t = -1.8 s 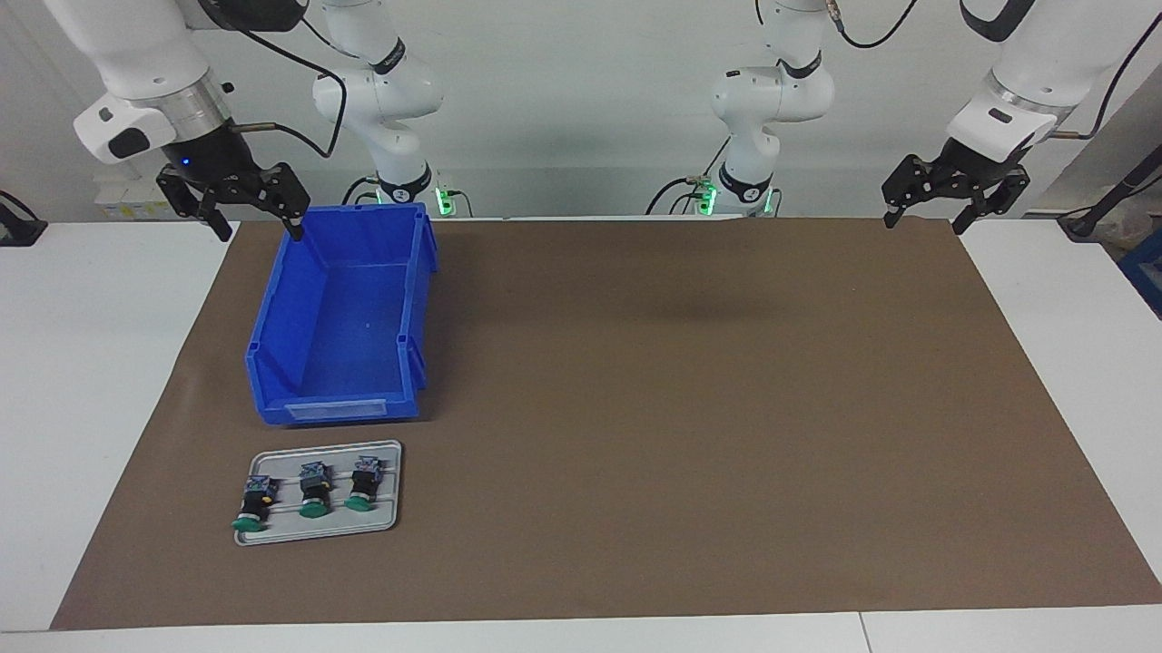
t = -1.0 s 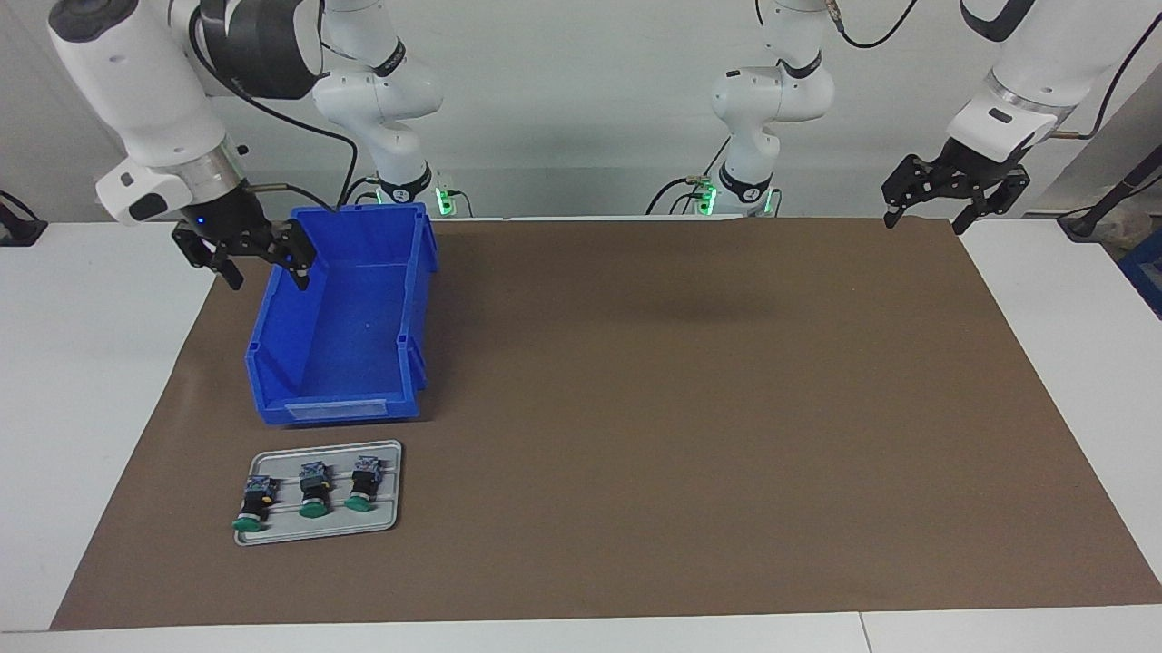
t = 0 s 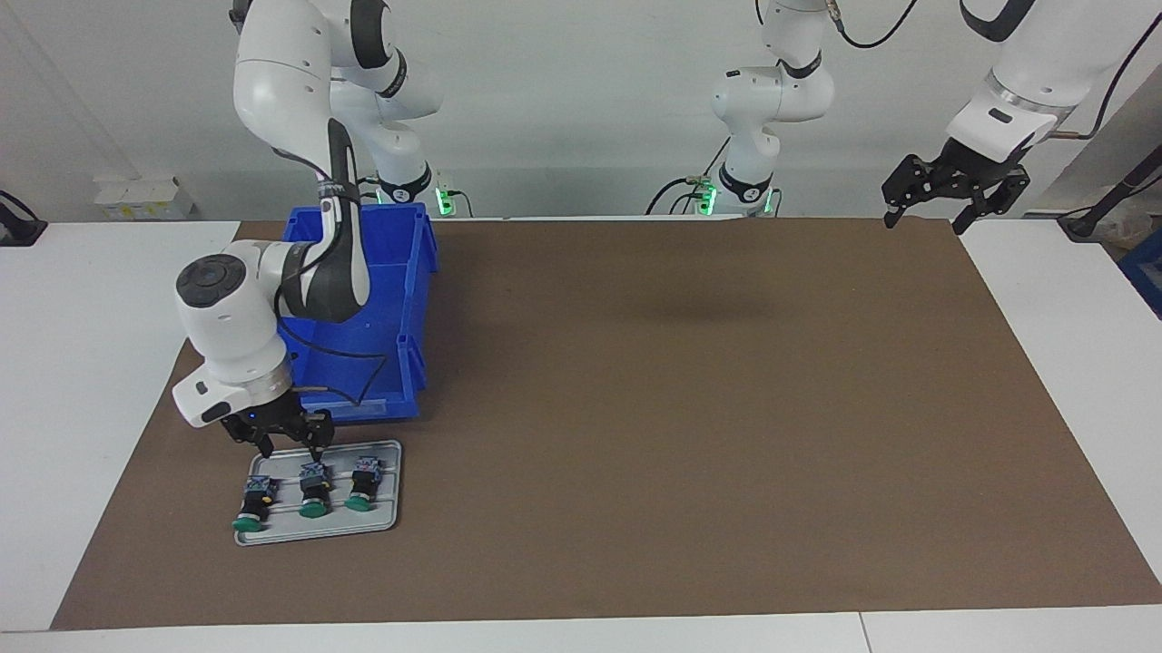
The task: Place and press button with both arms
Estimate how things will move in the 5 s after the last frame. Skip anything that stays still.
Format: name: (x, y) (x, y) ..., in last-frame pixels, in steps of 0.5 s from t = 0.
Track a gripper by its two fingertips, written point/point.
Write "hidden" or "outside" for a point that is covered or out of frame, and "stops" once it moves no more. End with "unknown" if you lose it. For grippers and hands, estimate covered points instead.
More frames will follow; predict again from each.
green-capped push button: (314, 490) (314, 490) (313, 490) (310, 489) (308, 486) (337, 465) (467, 435) (528, 423) (572, 409) (588, 404) (588, 408)
robot's right gripper: (271, 457)/(317, 460) (284, 478)/(325, 481) (293, 484)/(329, 486) (298, 487)/(323, 489) (295, 482)/(320, 483) (312, 457)/(338, 462) (467, 419)/(487, 433) (536, 410)/(548, 429) (574, 395)/(580, 416) (595, 389)/(599, 410) (587, 389)/(593, 419)

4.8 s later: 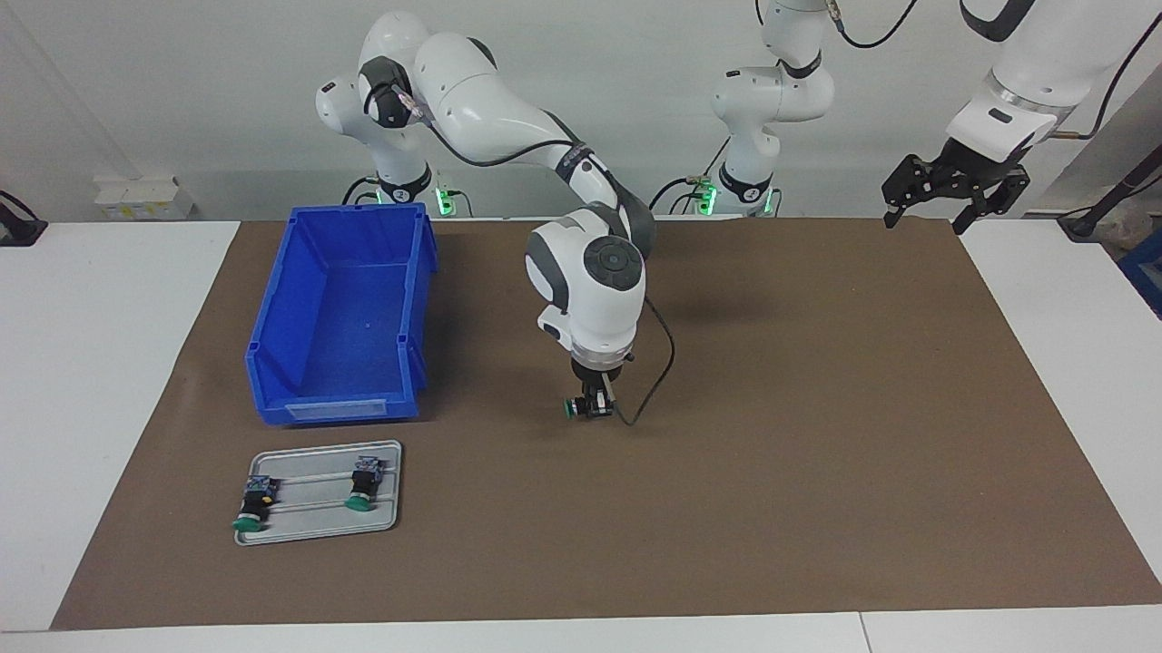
green-capped push button: (588, 406) (588, 409) (587, 412) (586, 414) (586, 414) (586, 414) (586, 414) (586, 414) (586, 414) (588, 415) (617, 405)
robot's left gripper: (894, 222)/(958, 227) (894, 223)/(960, 230) (863, 223)/(925, 247) (776, 262)/(819, 302) (683, 325)/(710, 367) (606, 351)/(625, 393) (585, 380)/(601, 417) (575, 397)/(590, 432) (569, 398)/(583, 432) (574, 412)/(580, 426) (576, 413)/(583, 428)
robot's right gripper: (588, 393)/(592, 415) (581, 382)/(587, 416) (514, 384)/(521, 421) (370, 347)/(392, 383) (295, 303)/(334, 329) (254, 257)/(305, 266) (276, 245)/(331, 253) (275, 238)/(333, 245) (266, 242)/(331, 246) (263, 255)/(330, 254) (263, 256)/(330, 254)

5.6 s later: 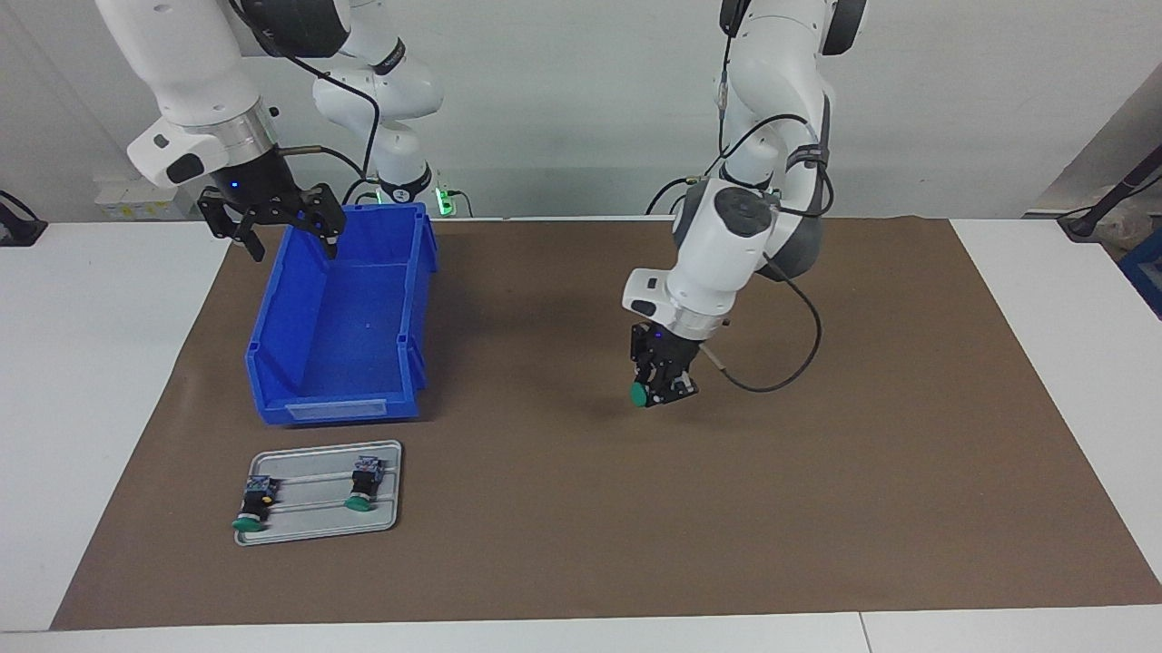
green-capped push button: (657, 390) (688, 375) (689, 367) (680, 356) (662, 351) (654, 347) (650, 343) (648, 343) (644, 339) stops
robot's left gripper: (638, 388)/(649, 403) (676, 369)/(686, 386) (678, 357)/(689, 372) (673, 350)/(685, 364) (655, 346)/(667, 358) (648, 341)/(661, 353) (643, 337)/(655, 349) (641, 336)/(653, 348) (636, 324)/(666, 354) (636, 322)/(670, 354) (623, 313)/(654, 346)

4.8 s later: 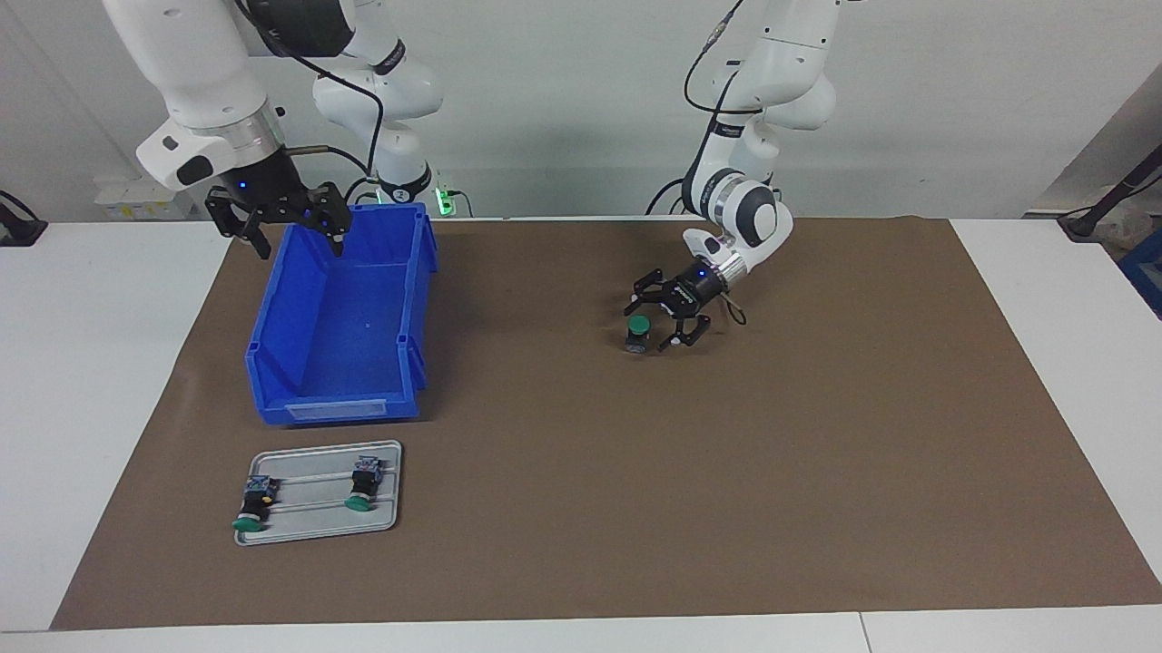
robot's left gripper: (626, 316)/(658, 349) (623, 308)/(653, 342) (643, 308)/(672, 343) (680, 316)/(711, 352) (734, 327)/(773, 365) (772, 328)/(812, 368) (782, 320)/(827, 354) (735, 306)/(786, 330) (672, 292)/(715, 305) (645, 304)/(646, 304) (643, 311)/(644, 311)

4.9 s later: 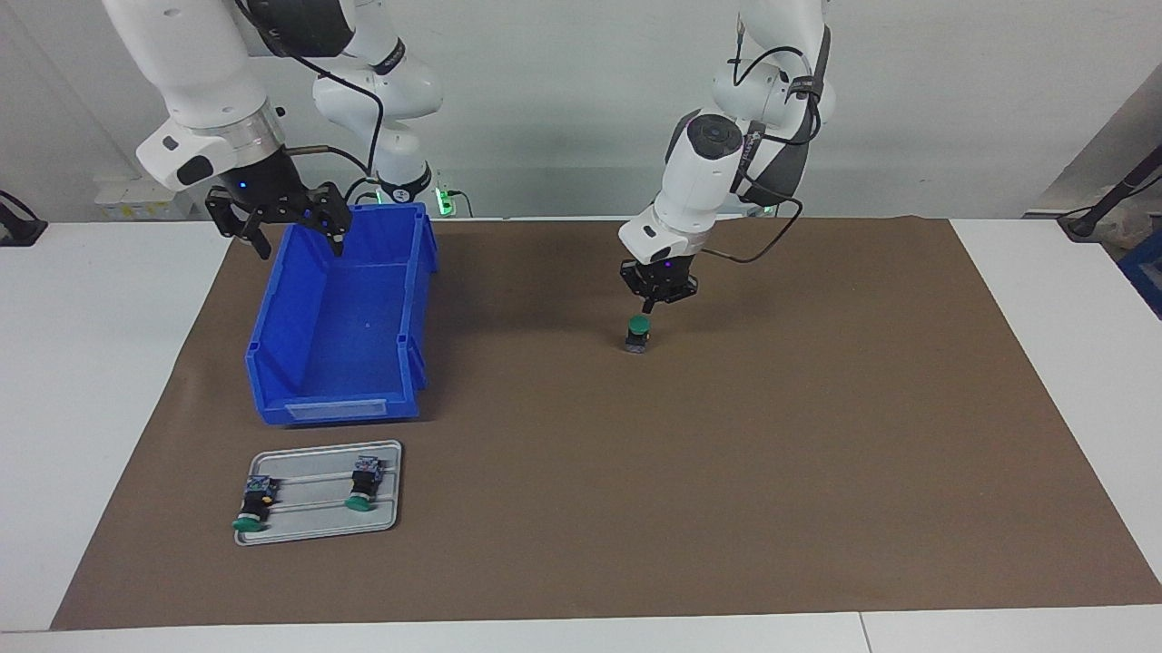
robot's left gripper: (645, 309)/(646, 309) (634, 324)/(634, 324) (635, 320)/(636, 320) (665, 307)/(680, 310) (743, 287)/(797, 296) (835, 266)/(896, 275) (879, 245)/(946, 254) (866, 241)/(931, 251) stops

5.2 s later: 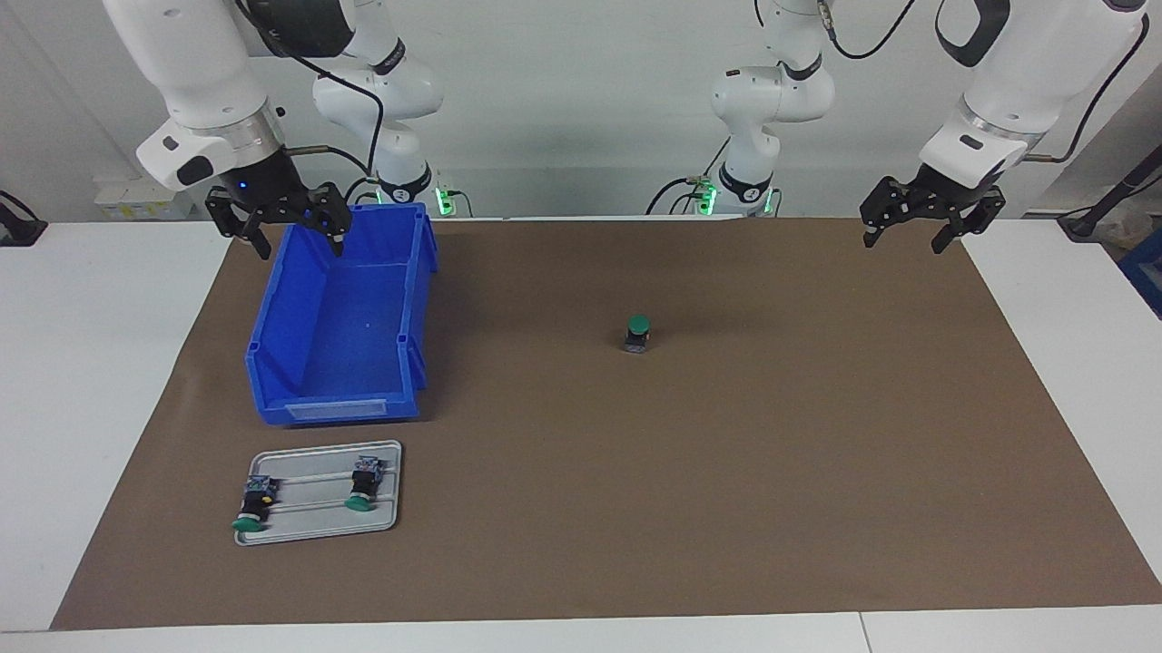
robot's right gripper: (270, 254)/(337, 252) (270, 254)/(337, 252) (267, 254)/(334, 252) (289, 256)/(357, 253) (395, 253)/(457, 254) (554, 305)/(607, 314) (624, 334)/(665, 349) (630, 349)/(669, 362) (623, 359)/(661, 369) (621, 357)/(658, 365) (625, 349)/(662, 356)

